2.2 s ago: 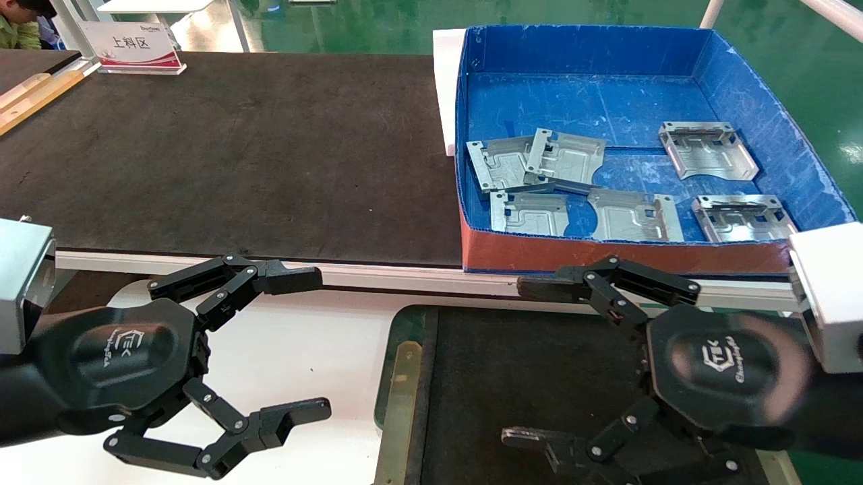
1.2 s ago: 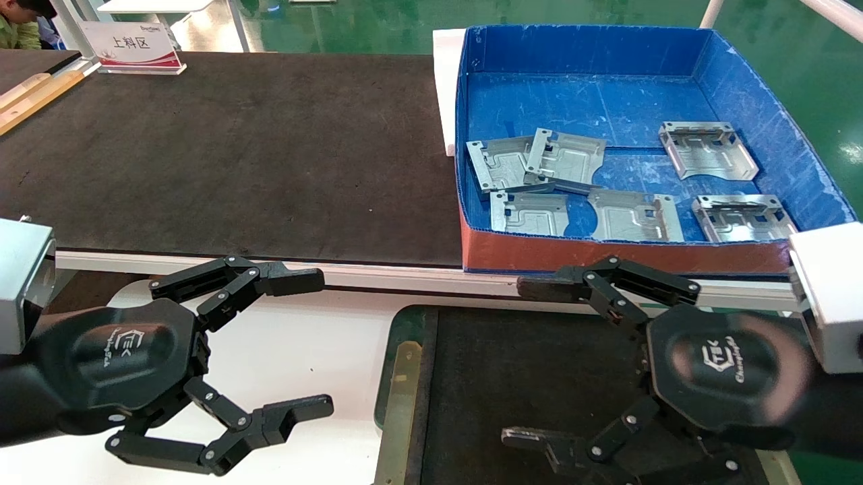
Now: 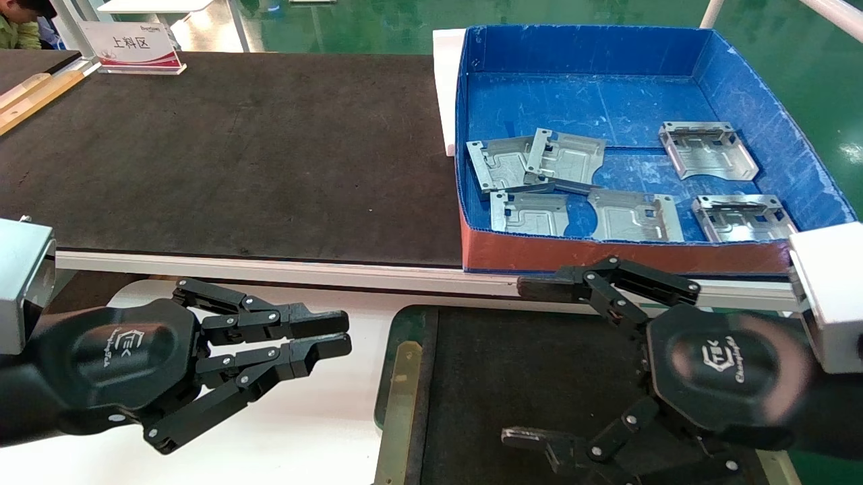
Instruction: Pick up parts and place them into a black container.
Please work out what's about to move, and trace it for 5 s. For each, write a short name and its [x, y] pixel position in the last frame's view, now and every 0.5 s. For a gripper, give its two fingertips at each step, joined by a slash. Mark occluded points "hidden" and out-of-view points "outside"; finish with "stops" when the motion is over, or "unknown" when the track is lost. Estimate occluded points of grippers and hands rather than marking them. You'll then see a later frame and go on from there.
robot's left gripper: [307, 354]/[306, 330] [308, 345]/[307, 339] [308, 345]/[307, 339] [307, 353]/[306, 332] [302, 375]/[299, 314] [290, 396]/[288, 300] [286, 402]/[284, 297] stops
robot's right gripper: [509, 448]/[516, 326] [509, 448]/[516, 326] [509, 448]/[516, 326] [505, 409]/[519, 306] [531, 278]/[559, 218] [576, 173]/[614, 132] [629, 127]/[679, 100] [661, 114]/[718, 98] [656, 139]/[710, 132] [658, 157]/[710, 156] [659, 170]/[712, 169]

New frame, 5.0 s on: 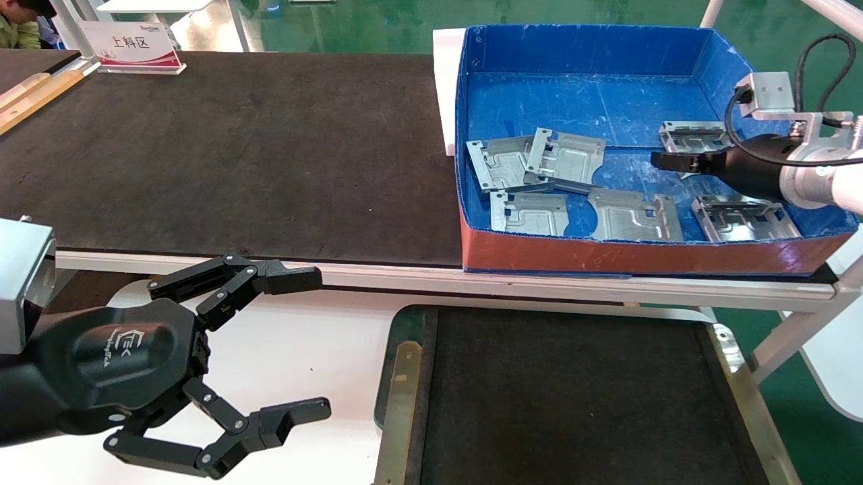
silver metal bracket: [708, 150] [708, 150] [708, 150] [709, 150] [709, 150] [680, 147] [643, 144] [603, 155] [553, 225] [511, 289] [502, 334]
robot's right gripper: [659, 170]/[712, 169] [661, 172]/[710, 170] [663, 171]/[696, 169] [674, 171]/[686, 171] [676, 176]/[679, 176] [674, 167]/[677, 167] [628, 160]/[630, 159] [588, 173]/[589, 171] [541, 215]/[542, 212] [506, 370]/[506, 366] [491, 461]/[491, 457]

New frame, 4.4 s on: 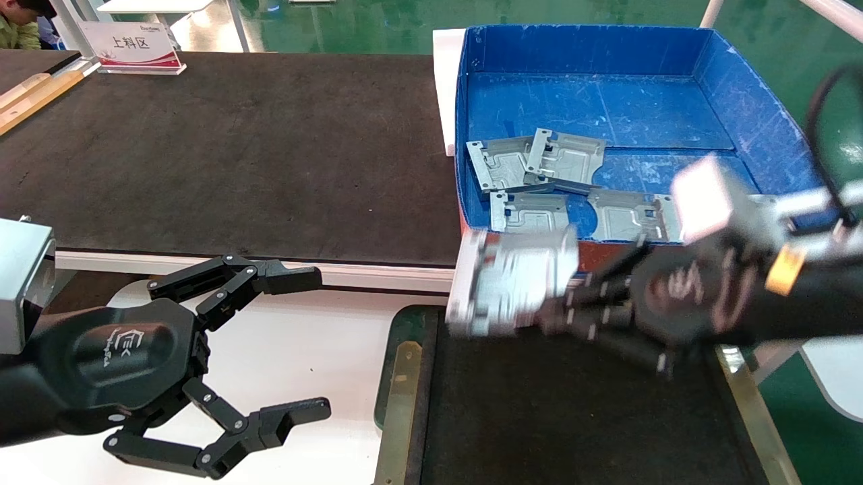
silver metal bracket: [512, 280] [504, 325] [495, 370] [477, 364] [467, 359] [469, 366] stops
robot's right gripper: [511, 338]/[511, 334] [493, 455]/[493, 451] [477, 443]/[477, 440] [456, 423]/[456, 420] [457, 417]/[457, 414] [470, 420]/[470, 417] [472, 417]/[472, 414] [470, 417]/[470, 414] [477, 405]/[476, 397] [482, 402]/[481, 370] [471, 402]/[466, 339]

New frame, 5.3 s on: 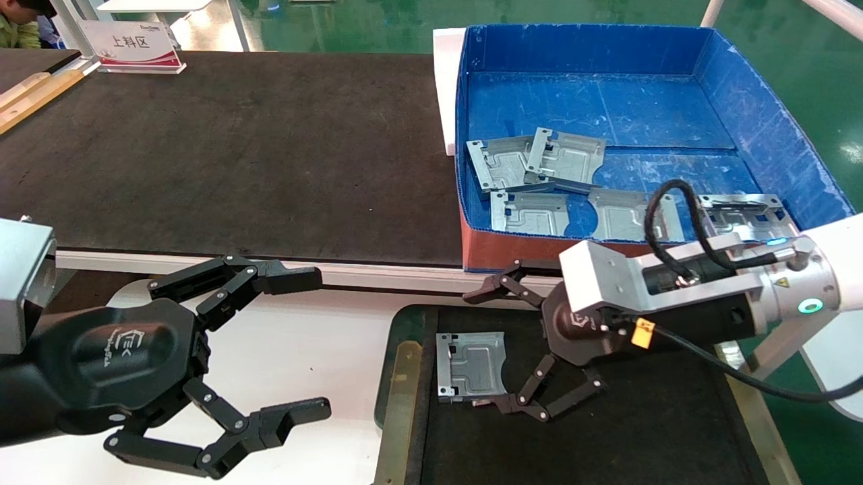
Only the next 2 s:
robot's right gripper: [467, 415]/[460, 337] [461, 417]/[456, 335] [454, 419]/[456, 330] [465, 421]/[471, 324] [488, 432]/[496, 322]

